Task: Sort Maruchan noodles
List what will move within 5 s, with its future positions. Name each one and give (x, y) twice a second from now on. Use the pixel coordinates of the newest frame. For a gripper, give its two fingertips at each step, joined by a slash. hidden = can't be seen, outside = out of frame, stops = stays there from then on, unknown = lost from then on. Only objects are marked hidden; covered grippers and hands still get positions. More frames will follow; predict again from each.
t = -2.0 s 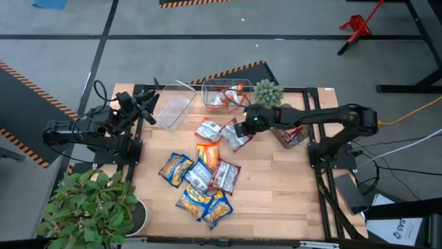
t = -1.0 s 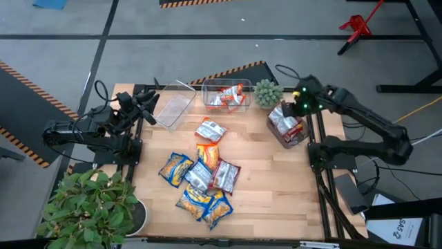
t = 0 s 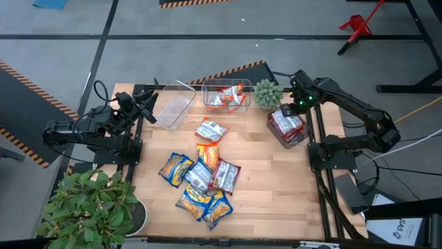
dark red noodle packet: (225, 176) (225, 176) (225, 176) (225, 176) (225, 177) (228, 172) (238, 158) (250, 145) (270, 139) (291, 132) (295, 132)
robot's right gripper: (291, 115)/(291, 114) (287, 101)/(292, 100) (250, 120)/(253, 115) (228, 156)/(230, 146) (225, 174)/(225, 164) (225, 175)/(225, 171) (227, 169)/(227, 167) (256, 138)/(257, 135) (288, 121)/(288, 118) (294, 123)/(294, 120) (295, 123)/(294, 120)

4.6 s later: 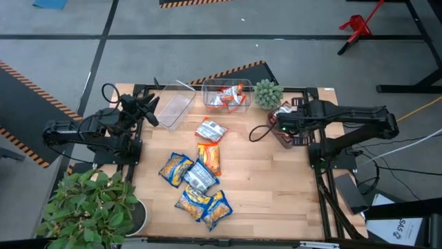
robot's right gripper: (294, 122)/(294, 119) (296, 124)/(296, 121) (304, 128)/(304, 124) (307, 124)/(306, 121) (303, 126)/(301, 124) (303, 129)/(302, 127) (301, 135)/(299, 132) (301, 142)/(297, 133) (297, 120)/(301, 113) (295, 133)/(299, 128) (290, 129)/(293, 124)

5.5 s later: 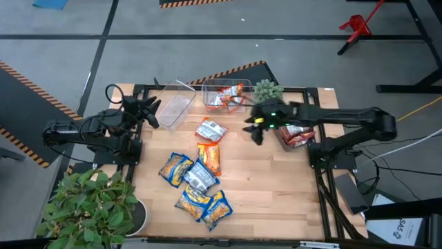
orange and white noodle packet: (211, 130) (211, 130) (211, 130) (211, 130) (211, 130) (211, 130) (211, 130) (211, 131) (209, 130) (201, 118) (209, 104)
robot's right gripper: (243, 130)/(245, 123) (219, 131)/(224, 122) (210, 126)/(215, 118) (210, 125)/(215, 117) (211, 125)/(217, 117) (212, 128)/(219, 120) (214, 126)/(221, 119) (213, 135)/(221, 127) (215, 136)/(216, 135) (205, 123)/(205, 122) (215, 83)/(216, 82)

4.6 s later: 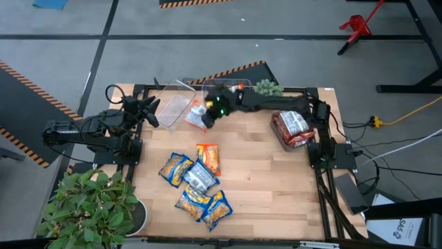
orange and white noodle packet: (200, 116) (211, 102) (217, 94) (217, 95) stops
robot's left gripper: (156, 97)/(160, 100) (156, 98)/(160, 101) (155, 98)/(159, 101) (154, 97)/(159, 100) (154, 98)/(159, 100) (154, 98)/(159, 100) (154, 98)/(159, 100) (155, 98)/(159, 101) (155, 98)/(159, 101) (159, 102)/(163, 106) (161, 105)/(165, 109)
robot's right gripper: (203, 116)/(204, 115) (219, 84)/(221, 84) (220, 93)/(222, 93) (215, 96)/(222, 95) (212, 93)/(216, 91) (220, 104)/(221, 104) (214, 86)/(215, 86) (216, 102)/(217, 102) (213, 96)/(215, 94) (210, 142)/(218, 135) (208, 154)/(217, 150)

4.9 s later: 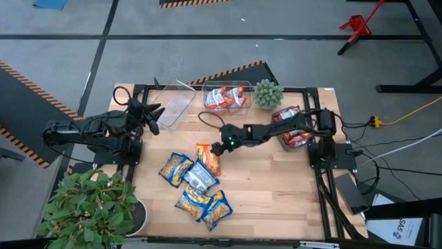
orange noodle packet: (209, 159) (211, 144) (213, 130) (215, 115) (234, 93) (238, 92) (236, 94) stops
robot's right gripper: (210, 152)/(219, 148) (207, 157)/(214, 155) (207, 152)/(208, 151) (217, 111)/(217, 111) (239, 86)/(239, 86) (239, 88)/(240, 88) (237, 90)/(238, 89) (235, 79)/(239, 76) (236, 89)/(239, 87) (236, 80)/(239, 78) (220, 121)/(221, 114)

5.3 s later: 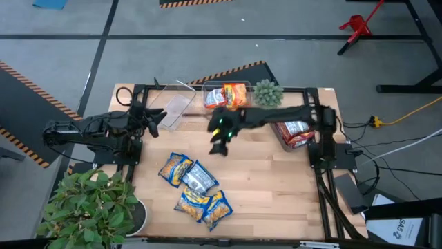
blue and white noodle packet: (199, 178) (199, 178) (199, 180) (195, 157) (192, 135) (187, 103) (178, 90) (180, 96) stops
robot's right gripper: (210, 153)/(211, 143) (196, 172)/(201, 163) (195, 178)/(198, 172) (196, 168)/(196, 168) (190, 132)/(190, 132) (189, 88)/(189, 88) (178, 79)/(179, 79) (179, 86)/(182, 84) (182, 80)/(186, 78) (184, 97)/(188, 93) (185, 95)/(188, 91)

